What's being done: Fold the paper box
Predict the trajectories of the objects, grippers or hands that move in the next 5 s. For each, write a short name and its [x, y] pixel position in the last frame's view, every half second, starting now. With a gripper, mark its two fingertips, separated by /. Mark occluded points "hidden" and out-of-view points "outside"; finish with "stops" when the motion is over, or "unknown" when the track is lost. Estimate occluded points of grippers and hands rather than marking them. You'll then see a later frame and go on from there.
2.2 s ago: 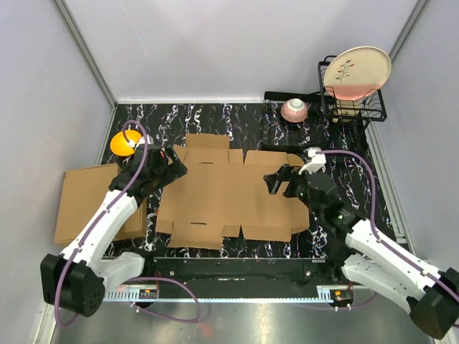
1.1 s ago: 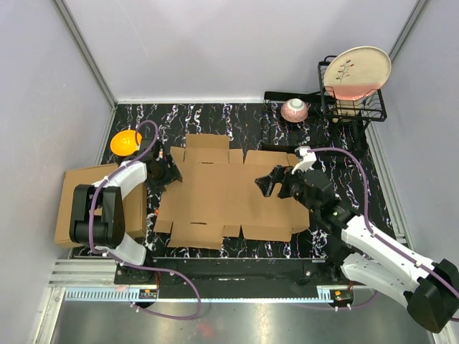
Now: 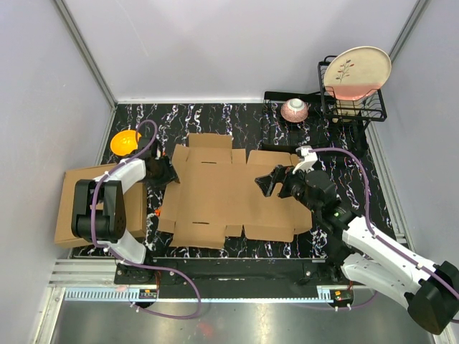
brown die-cut cardboard box blank: [232, 193] [242, 186] [246, 170] [242, 146] [258, 147] [268, 154] [259, 193] [255, 208] [255, 208] [253, 204] [250, 198]
robot's left gripper: [167, 188]/[179, 182] [187, 184]/[187, 184] [209, 129]/[209, 129] [210, 113]/[210, 113] [209, 108]/[209, 108] [226, 104]/[226, 104] [234, 129]/[239, 124] [193, 148]/[210, 140] [175, 197]/[189, 178] [184, 211]/[191, 201] [192, 182]/[192, 182]
robot's right gripper: [257, 179]/[276, 176] [258, 181]/[278, 178] [275, 152]/[299, 147] [302, 149]/[328, 145] [352, 148]/[380, 142] [367, 147]/[398, 141] [323, 148]/[355, 143] [277, 162]/[303, 158] [271, 158]/[296, 155] [275, 159]/[299, 156] [281, 158]/[307, 154]

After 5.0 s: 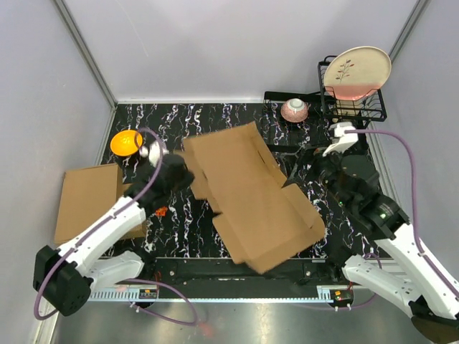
brown die-cut cardboard box blank: [250, 197] [241, 134] [251, 168] [251, 215] [245, 226] [245, 226] [245, 226] [246, 228] [249, 231] [252, 234] [255, 237]
robot's left gripper: [192, 173]/[192, 173] [204, 106]/[204, 106] [209, 115]/[209, 115] [199, 177]/[199, 177] [181, 153]/[199, 149] [187, 166]/[203, 159] [196, 159]/[208, 154] [202, 158]/[212, 155] [210, 159]/[210, 159] [215, 161]/[215, 161] [214, 169]/[214, 169]
robot's right gripper: [283, 155]/[309, 152] [309, 143]/[337, 139] [315, 146]/[342, 142] [290, 162]/[317, 157] [262, 172]/[284, 169] [255, 188]/[268, 187] [258, 196]/[259, 196] [258, 195]/[258, 195] [257, 196]/[257, 196] [258, 197]/[258, 197] [260, 190]/[260, 190]

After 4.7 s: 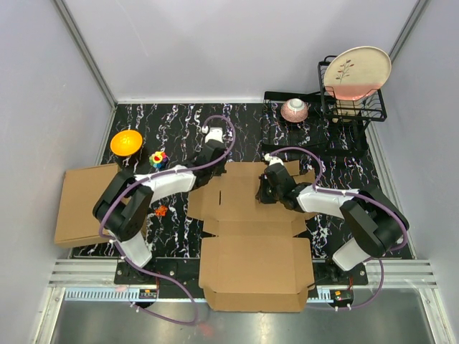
robot's left gripper: [219, 163]/[219, 163] [212, 172]/[212, 172] [215, 191]/[215, 191] stops
robot's right gripper: [258, 197]/[258, 197] [259, 172]/[259, 172] [252, 168]/[259, 165] [243, 177]/[249, 171] [237, 184]/[241, 177] [230, 179]/[234, 172] [229, 178]/[235, 167] [227, 165]/[233, 154] [230, 174]/[235, 164] [231, 181]/[236, 173] [231, 181]/[235, 174]

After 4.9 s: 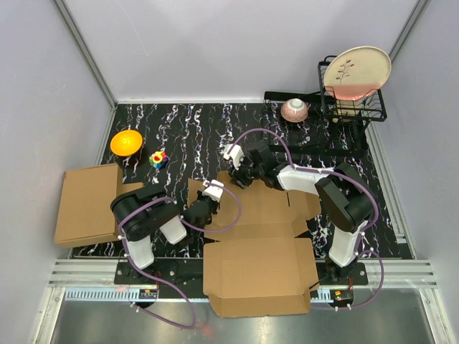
brown die-cut cardboard box blank: [257, 242] [257, 242] [257, 242] [258, 242] [259, 242] [259, 242] [259, 242] [261, 242] [264, 239] [262, 230] [247, 221]
robot's left gripper: [216, 190]/[216, 190] [215, 190]/[215, 190] [216, 191]/[216, 191] [217, 191]/[217, 191] [217, 190]/[217, 190] [217, 190]/[217, 190] [217, 190]/[217, 190] [213, 168]/[226, 173] [205, 158]/[221, 162] [195, 155]/[210, 155] [185, 153]/[199, 151]
robot's right gripper: [232, 182]/[236, 174] [230, 181]/[236, 170] [230, 165]/[236, 154] [231, 176]/[236, 166] [234, 179]/[239, 170] [235, 176]/[238, 172] [234, 179]/[238, 173] [238, 178]/[240, 175] [247, 176]/[250, 174] [257, 170]/[259, 169] [260, 148]/[260, 148]

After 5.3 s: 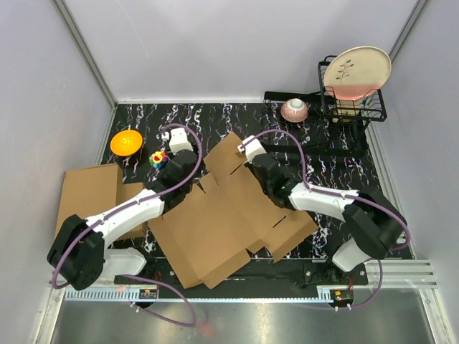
brown die-cut cardboard box blank: [230, 216] [229, 218] [229, 220] [229, 220] [229, 221] [228, 221] [228, 221] [228, 221] [228, 220] [229, 216] [247, 223]
robot's left gripper: [187, 154]/[198, 152] [193, 162]/[201, 160] [194, 171]/[201, 169] [196, 172]/[203, 170] [200, 180]/[206, 179] [203, 184]/[208, 182] [203, 184]/[209, 183] [203, 185]/[209, 184] [203, 185]/[209, 184] [199, 172]/[207, 170] [178, 156]/[194, 150]
robot's right gripper: [260, 159]/[260, 159] [258, 166]/[262, 164] [260, 169]/[264, 166] [260, 170]/[271, 165] [261, 170]/[279, 164] [253, 175]/[269, 169] [255, 176]/[266, 173] [257, 176]/[265, 174] [258, 169]/[260, 168] [263, 164]/[263, 164] [265, 162]/[265, 162]

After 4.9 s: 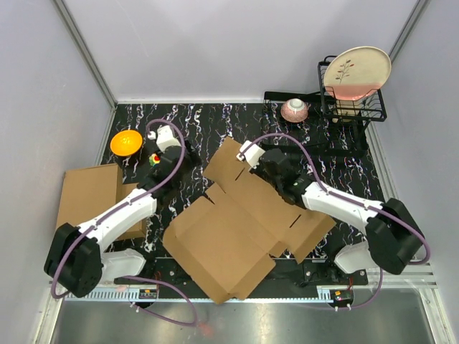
brown die-cut cardboard box blank: [246, 222] [252, 229] [254, 228] [255, 230] [255, 230] [256, 230] [258, 229] [258, 224] [259, 220] stops
robot's left gripper: [180, 156]/[196, 150] [197, 163]/[209, 160] [209, 161]/[222, 163] [208, 166]/[216, 167] [219, 171]/[220, 171] [214, 178]/[214, 178] [208, 184]/[208, 184] [194, 183]/[210, 182] [208, 190]/[217, 189] [218, 202]/[224, 200] [225, 191]/[233, 190]
robot's right gripper: [264, 162]/[264, 162] [265, 165]/[265, 165] [262, 164]/[262, 164] [261, 168]/[261, 168] [262, 167]/[262, 167] [258, 169]/[258, 169] [254, 169]/[254, 169] [260, 168]/[260, 168] stops

